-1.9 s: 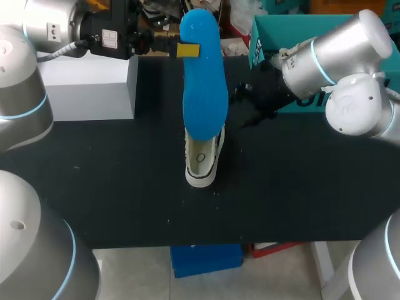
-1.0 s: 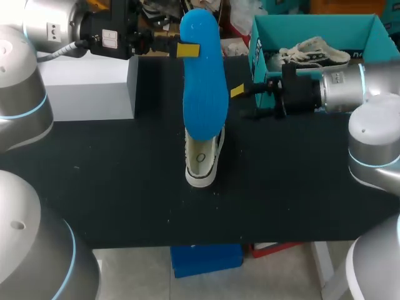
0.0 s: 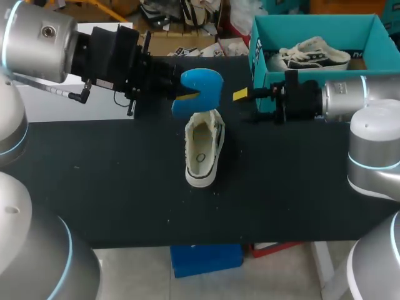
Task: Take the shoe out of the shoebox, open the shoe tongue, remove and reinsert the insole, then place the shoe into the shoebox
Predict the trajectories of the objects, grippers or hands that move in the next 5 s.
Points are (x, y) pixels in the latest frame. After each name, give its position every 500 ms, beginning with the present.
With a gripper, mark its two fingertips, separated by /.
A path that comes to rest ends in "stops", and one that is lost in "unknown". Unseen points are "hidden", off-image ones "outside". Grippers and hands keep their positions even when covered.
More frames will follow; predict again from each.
white and blue insole: (198, 93) (193, 111) (180, 150) (179, 158) (181, 169) (183, 161) (192, 146) (198, 133) (204, 130) stops
robot's left gripper: (199, 86)/(199, 89) (194, 107)/(193, 111) (180, 161)/(179, 164) (177, 172)/(176, 174) (175, 193)/(174, 195) (181, 189)/(181, 190) (190, 171)/(190, 172) (200, 156)/(200, 157) (206, 151)/(206, 153) stops
robot's right gripper: (233, 98)/(237, 116) (233, 98)/(237, 116) (233, 98)/(237, 116) (233, 98)/(237, 116) (233, 98)/(237, 116) (233, 98)/(237, 116) (233, 98)/(237, 116) (233, 98)/(237, 116) (233, 98)/(237, 116) (227, 103)/(230, 121) (207, 110)/(210, 128)

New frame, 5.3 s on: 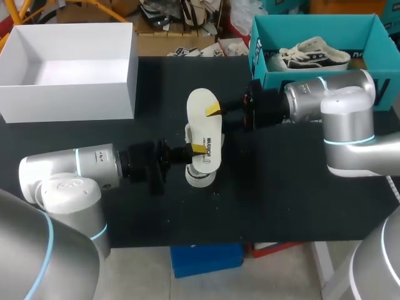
robot's left gripper: (206, 151)/(205, 152) (206, 151)/(205, 152) (205, 151)/(203, 155) (201, 151)/(184, 158) (196, 152)/(172, 151) (209, 148)/(180, 151) (221, 136)/(187, 144) (222, 140)/(186, 145) (228, 137)/(191, 141) (226, 123)/(191, 127) (222, 101)/(188, 106)
robot's right gripper: (204, 113)/(207, 128) (203, 126)/(203, 127) stops

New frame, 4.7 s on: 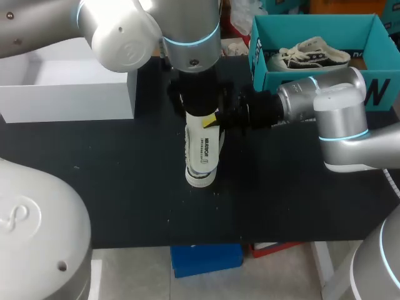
robot's left gripper: (224, 113)/(189, 117) (219, 94)/(186, 99) (214, 85)/(183, 91) (218, 84)/(187, 90) (222, 99)/(189, 105) (220, 121)/(185, 128) (217, 144)/(180, 148) (217, 138)/(181, 146) (194, 136)/(164, 153) (186, 130)/(165, 152) (180, 131)/(164, 154)

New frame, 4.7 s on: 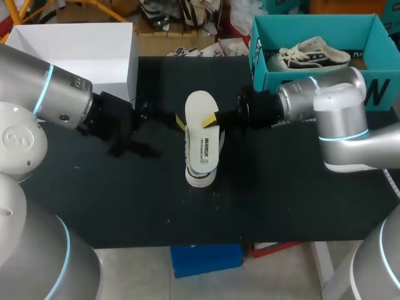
white and blue insole: (202, 131) (202, 131) (202, 131) (202, 131) (202, 131) (202, 131) (203, 131) (204, 131) (196, 145) (180, 170) (171, 185)
robot's left gripper: (185, 130)/(165, 153) (178, 131)/(164, 155) (180, 132)/(173, 155) (180, 127)/(176, 151) (189, 125)/(190, 142) (200, 127)/(201, 136) (202, 128)/(202, 132) (203, 128)/(203, 130) (198, 139)/(198, 141) (183, 167)/(182, 168) (171, 181)/(171, 182)
robot's right gripper: (202, 126)/(202, 127) (202, 126)/(202, 127) (202, 126)/(202, 127) (202, 126)/(202, 127) (202, 126)/(202, 127) (202, 126)/(202, 127) (202, 126)/(202, 127) (202, 126)/(202, 127) (208, 119)/(212, 135) (232, 127)/(241, 149) (254, 137)/(266, 160)

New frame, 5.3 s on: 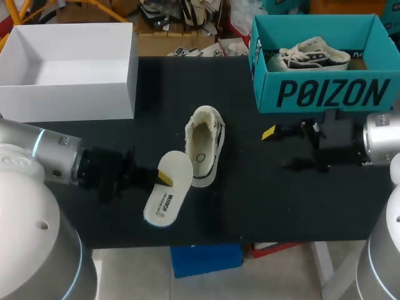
white and blue insole: (169, 189) (174, 189) (183, 178) (189, 170) (193, 163) (197, 157) (199, 154) (199, 154) (197, 157) (198, 157) (200, 155)
robot's left gripper: (171, 183)/(170, 185) (175, 184)/(175, 186) (186, 174)/(185, 175) (191, 168)/(190, 169) (195, 160)/(194, 161) (200, 154)/(198, 155) (202, 151)/(201, 152) (204, 148)/(201, 151) (209, 145)/(193, 160) (202, 157)/(192, 165) (197, 161)/(195, 162)

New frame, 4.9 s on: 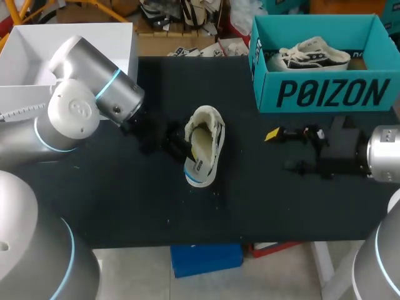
white and blue insole: (200, 155) (201, 153) (201, 151) (202, 150) (202, 149) (202, 148) (202, 147) stops
robot's left gripper: (196, 161)/(195, 162) (198, 159)/(197, 161) (199, 155)/(198, 156) (201, 153)/(200, 154) (206, 151)/(196, 159) (200, 161)/(197, 163) (201, 157)/(199, 159) (203, 152)/(202, 154) (208, 150)/(198, 159) (199, 148)/(190, 153) (196, 157)/(196, 157)

